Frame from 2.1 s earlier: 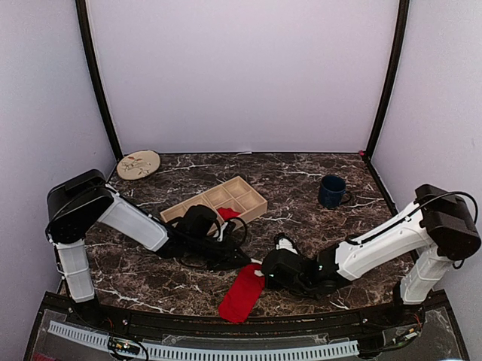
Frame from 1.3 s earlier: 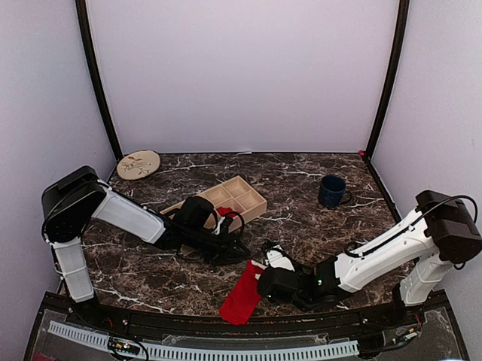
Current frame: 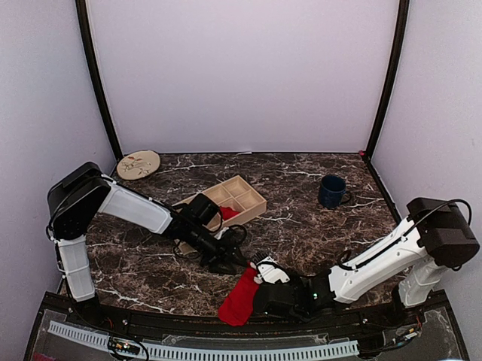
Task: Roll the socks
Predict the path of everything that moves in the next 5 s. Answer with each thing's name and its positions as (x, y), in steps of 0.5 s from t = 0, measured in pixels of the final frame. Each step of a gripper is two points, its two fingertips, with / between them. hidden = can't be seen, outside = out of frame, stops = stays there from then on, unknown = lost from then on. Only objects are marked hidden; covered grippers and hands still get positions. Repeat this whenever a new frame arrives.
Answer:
red sock with white trim: (240, 296) (236, 299) (240, 304) (241, 306) (237, 302) (231, 285) (233, 282) (232, 283) stops
robot's left gripper: (235, 273)/(246, 266) (242, 266)/(258, 253) (240, 272)/(251, 263) (243, 272)/(244, 272) (243, 266)/(243, 266) (247, 254)/(247, 254) (248, 254)/(248, 254) (244, 259)/(244, 259) stops
robot's right gripper: (267, 277)/(267, 277) (262, 279)/(262, 279) (260, 279)/(261, 279) (260, 279)/(260, 279) (263, 280)/(263, 280) (260, 283)/(267, 278) (265, 278)/(276, 273) (263, 265)/(274, 264) (255, 270)/(264, 271) (252, 267)/(261, 270) (248, 270)/(257, 275)

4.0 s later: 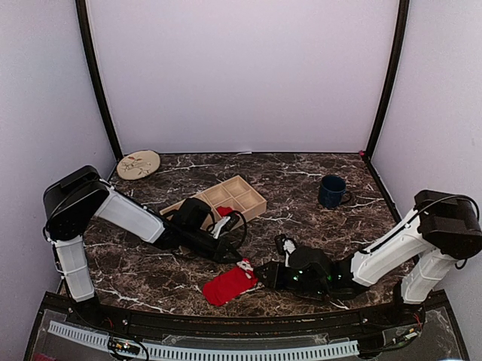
red sock with white trim: (230, 284) (229, 284) (229, 284) (227, 283) (225, 282) (221, 279) (217, 280) (227, 275) (234, 273) (236, 273) (232, 274)
robot's left gripper: (240, 260)/(241, 260) (242, 258)/(242, 258) (241, 261)/(241, 261) (241, 259)/(241, 259) (240, 260)/(240, 260) (238, 261)/(238, 261) (233, 257)/(238, 258) (232, 243)/(239, 243) (234, 248)/(243, 244) (233, 259)/(245, 251) (237, 258)/(251, 247)
robot's right gripper: (254, 270)/(264, 272) (252, 267)/(261, 270) (247, 270)/(257, 275) (242, 272)/(252, 277) (241, 274)/(249, 278) (240, 278)/(243, 280) (238, 279)/(239, 279) (249, 271)/(250, 270) (259, 268)/(261, 267) (261, 267)/(262, 265) (253, 268)/(254, 267)

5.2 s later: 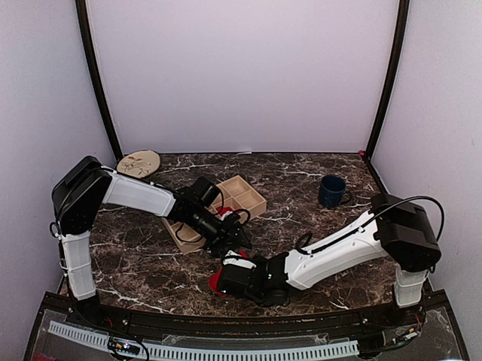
robot's left gripper: (237, 259)/(251, 248) (239, 260)/(248, 252) (244, 258)/(244, 258) (240, 268)/(240, 267) (242, 266)/(242, 265) (242, 266)/(242, 265) (243, 263)/(243, 263) (241, 261)/(241, 261) (239, 260)/(239, 260) (237, 261)/(237, 261) (231, 257)/(232, 256)
robot's right gripper: (250, 267)/(251, 266) (249, 266)/(250, 265) (249, 266)/(250, 264) (252, 272)/(257, 267) (254, 278)/(266, 268) (254, 280)/(271, 271) (263, 265)/(279, 268) (250, 259)/(262, 270) (247, 260)/(257, 271) (244, 261)/(250, 267) (247, 261)/(248, 262)

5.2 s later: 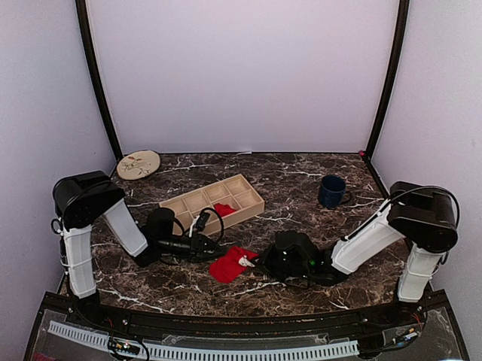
red sock with white trim: (232, 264) (237, 263) (243, 265) (248, 266) (246, 265) (245, 264) (243, 263) (240, 262) (236, 262) (236, 262) (233, 260)
robot's left gripper: (223, 253)/(224, 251) (222, 254)/(224, 253) (230, 268)/(231, 267) (231, 275)/(233, 274) (222, 275)/(234, 268) (223, 262)/(235, 248) (225, 264)/(238, 248) (227, 264)/(239, 246) (229, 260)/(238, 246) (230, 256)/(233, 250) (229, 251)/(231, 248)
robot's right gripper: (253, 260)/(253, 260) (254, 257)/(255, 258) (251, 252)/(253, 254) (250, 252)/(252, 253) (248, 251)/(249, 252) (248, 254)/(249, 254) (246, 251)/(247, 251) (243, 250)/(244, 251) (240, 250)/(241, 250) (239, 251)/(239, 252) (238, 255)/(241, 258)

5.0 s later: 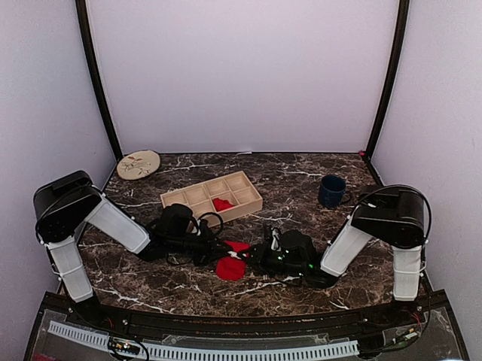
red sock with white trim: (233, 260) (234, 257) (234, 259) (236, 257) (237, 257) (237, 258) (238, 264) (238, 269) (238, 273) stops
robot's left gripper: (229, 252)/(231, 248) (233, 250)/(235, 247) (232, 254)/(234, 252) (235, 252)/(237, 251) (236, 252)/(238, 251) (233, 253)/(238, 249) (227, 257)/(234, 248) (229, 258)/(237, 245) (231, 262)/(239, 246) (232, 268)/(241, 252) (237, 265)/(241, 257)
robot's right gripper: (238, 254)/(241, 257) (245, 255)/(251, 259) (253, 241)/(267, 242) (243, 247)/(256, 246) (244, 249)/(250, 249) (250, 251)/(250, 251) (248, 260)/(249, 259) (251, 264)/(252, 263) (249, 266)/(250, 266) stops

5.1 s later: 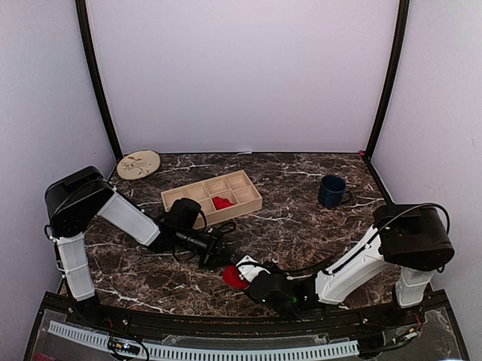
red sock with white trim: (237, 275) (238, 275) (241, 273) (239, 275) (238, 277) (237, 279) (237, 280) (234, 281) (231, 283) (228, 284) (227, 289)
robot's left gripper: (239, 262)/(240, 259) (242, 262)/(242, 261) (243, 262)/(244, 261) (241, 263)/(242, 263) (241, 269)/(242, 268) (240, 272)/(240, 271) (239, 272)/(240, 272) (241, 272)/(242, 272) (232, 275)/(236, 273) (218, 262)/(224, 256) (223, 274)/(231, 264)
robot's right gripper: (245, 267)/(246, 266) (248, 269)/(254, 265) (256, 276)/(270, 267) (259, 264)/(271, 260) (247, 266)/(258, 267) (243, 267)/(254, 269) (242, 273)/(251, 274) (246, 278)/(247, 278) (247, 277)/(247, 277) (239, 279)/(240, 279) (239, 284)/(239, 284)

